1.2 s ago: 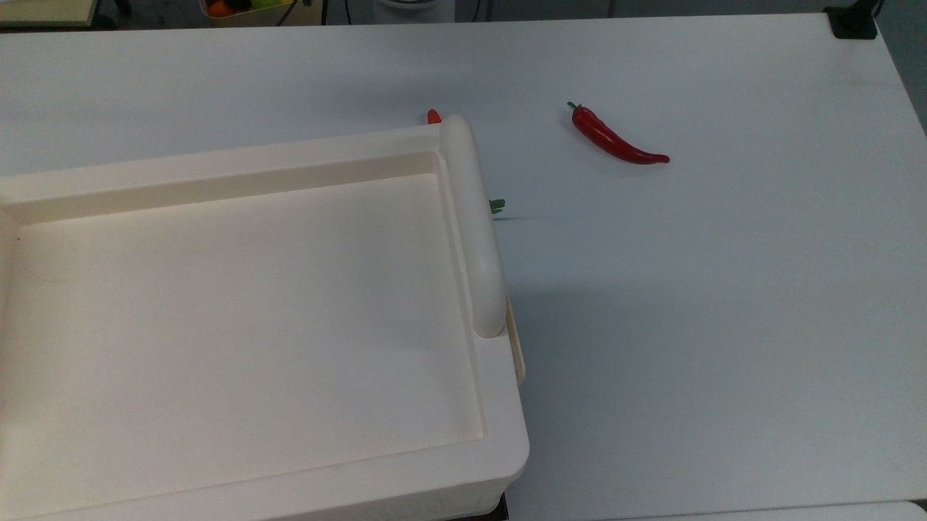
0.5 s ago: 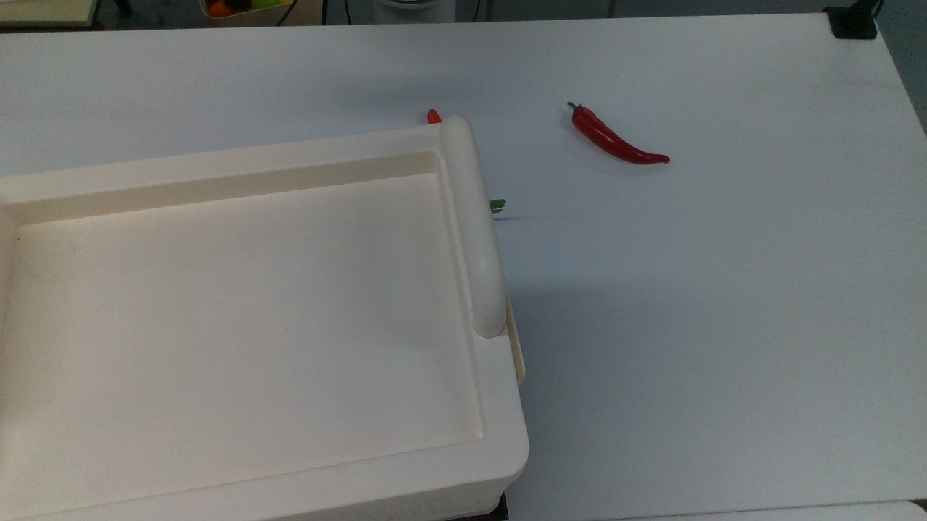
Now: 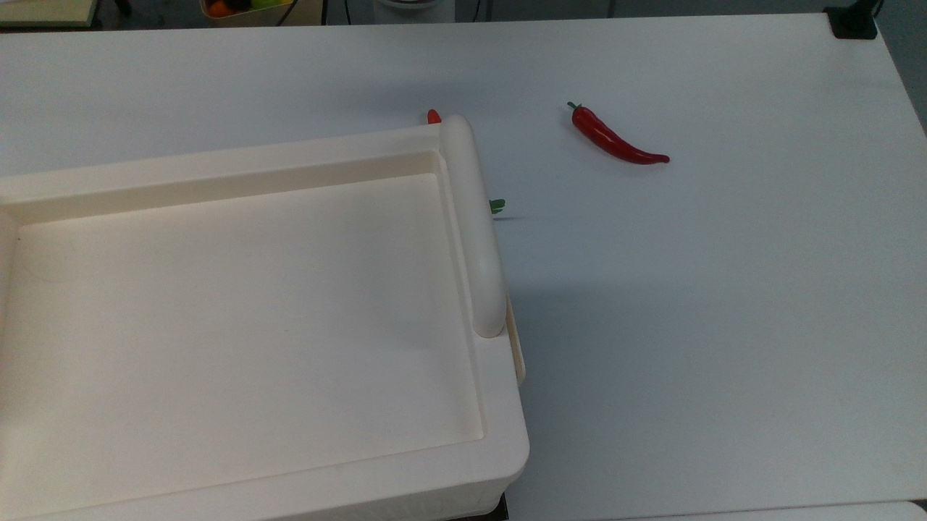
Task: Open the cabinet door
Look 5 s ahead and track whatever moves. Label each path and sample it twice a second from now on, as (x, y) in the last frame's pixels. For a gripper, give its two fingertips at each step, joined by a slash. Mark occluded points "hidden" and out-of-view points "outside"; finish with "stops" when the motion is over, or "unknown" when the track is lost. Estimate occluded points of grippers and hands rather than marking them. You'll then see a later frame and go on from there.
cream plastic cabinet door: hidden hidden hidden hidden hidden hidden hidden hidden hidden (222, 152) (199, 137)
gripper: outside (268, 34)/(349, 25) (303, 130)/(391, 120) (353, 192)/(439, 182) (394, 219)/(435, 215) (398, 220)/(412, 219) (398, 219)/(412, 218) (392, 195)/(406, 194) (333, 113)/(368, 110) (253, 12)/(330, 10) outside

